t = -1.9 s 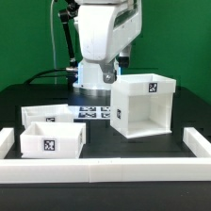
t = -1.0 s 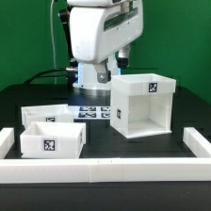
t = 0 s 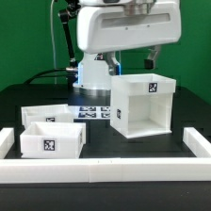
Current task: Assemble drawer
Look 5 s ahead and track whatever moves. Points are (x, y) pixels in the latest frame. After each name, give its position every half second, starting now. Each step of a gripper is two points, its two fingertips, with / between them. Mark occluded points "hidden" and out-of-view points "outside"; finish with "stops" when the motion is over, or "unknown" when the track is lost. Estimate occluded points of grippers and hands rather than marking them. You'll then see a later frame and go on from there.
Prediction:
white drawer housing: (143, 105) (143, 105) (143, 105) (143, 105) (142, 105) (141, 105) (139, 106) (138, 108) (139, 116) (142, 124) (147, 127)
gripper: (119, 73)/(148, 69) (137, 73)/(164, 69) (141, 71)/(168, 68) (149, 79)/(174, 76) (153, 84)/(171, 82) (161, 83)/(163, 83) (161, 83)/(163, 83) (161, 86)/(162, 86) (164, 92)/(166, 91) (170, 98)/(171, 98) (175, 100)/(177, 99)

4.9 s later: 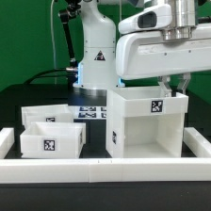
white drawer housing: (147, 128) (149, 125) (149, 122) (152, 121) (158, 121) (165, 123) (173, 125) (177, 126) stops
gripper: (174, 100)/(176, 99) (177, 99)/(179, 98) (177, 100)/(179, 99) (177, 98)/(179, 98) (172, 99)/(174, 99) (174, 101)/(175, 102) (178, 109)/(180, 109) (180, 110)/(183, 111) (170, 106)/(192, 106) (141, 84)/(174, 76) (131, 85)/(168, 79)

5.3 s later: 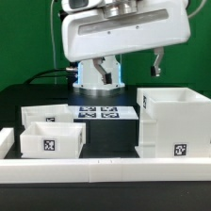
white drawer with knob: (53, 140) (53, 140) (53, 140) (53, 140) (53, 140) (53, 140) (53, 140) (52, 140) (52, 138) (58, 136) (67, 134)
gripper: (110, 83)/(149, 77) (95, 87)/(132, 81) (61, 105)/(97, 101) (59, 110)/(95, 106) (59, 131)/(93, 129) (60, 142)/(93, 141) (64, 143)/(90, 142) (76, 143)/(79, 142) (77, 142)/(79, 142) (84, 129)/(87, 129) (84, 130)/(86, 130)

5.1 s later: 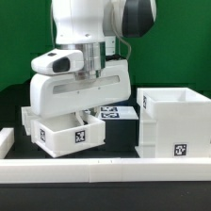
white drawer with knob: (68, 134) (82, 134) (87, 136) (96, 137) (99, 140) (102, 142) (110, 145) (117, 146) (121, 146) (124, 147) (127, 147)
gripper: (84, 131)/(86, 130) (88, 130)/(89, 130) (87, 131)/(87, 130) (87, 133)/(87, 132) (91, 137)/(91, 136) (90, 138)/(90, 137) (94, 140)/(94, 139) (102, 142)/(102, 141) (103, 143)/(103, 142) (112, 143)/(112, 142) (111, 144)/(110, 143)

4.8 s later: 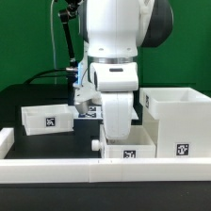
gripper: (111, 143)/(110, 142) (111, 144)/(111, 143) (113, 144)/(113, 143) (113, 145)/(113, 144) (113, 145)/(112, 144) (113, 146)/(113, 145) (115, 146)/(115, 145) (114, 146)/(114, 145) (114, 145)/(114, 145) (113, 145)/(113, 145) (111, 145)/(110, 145)

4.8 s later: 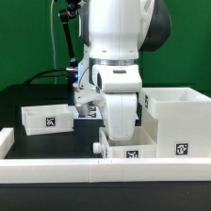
white drawer with knob: (127, 148) (129, 148) (134, 148) (137, 148) (138, 148) (138, 148) (138, 148) (138, 148) (138, 148) (140, 148) (150, 148)
gripper: (111, 145)/(110, 145) (111, 145)/(111, 145) (118, 145)/(118, 144) (124, 145)/(124, 144) (123, 138)/(122, 130) (110, 123)/(108, 112) (93, 130)/(92, 118) (75, 147)/(73, 134) (84, 157)/(83, 141) (110, 160)/(106, 143) (124, 159)/(120, 142)

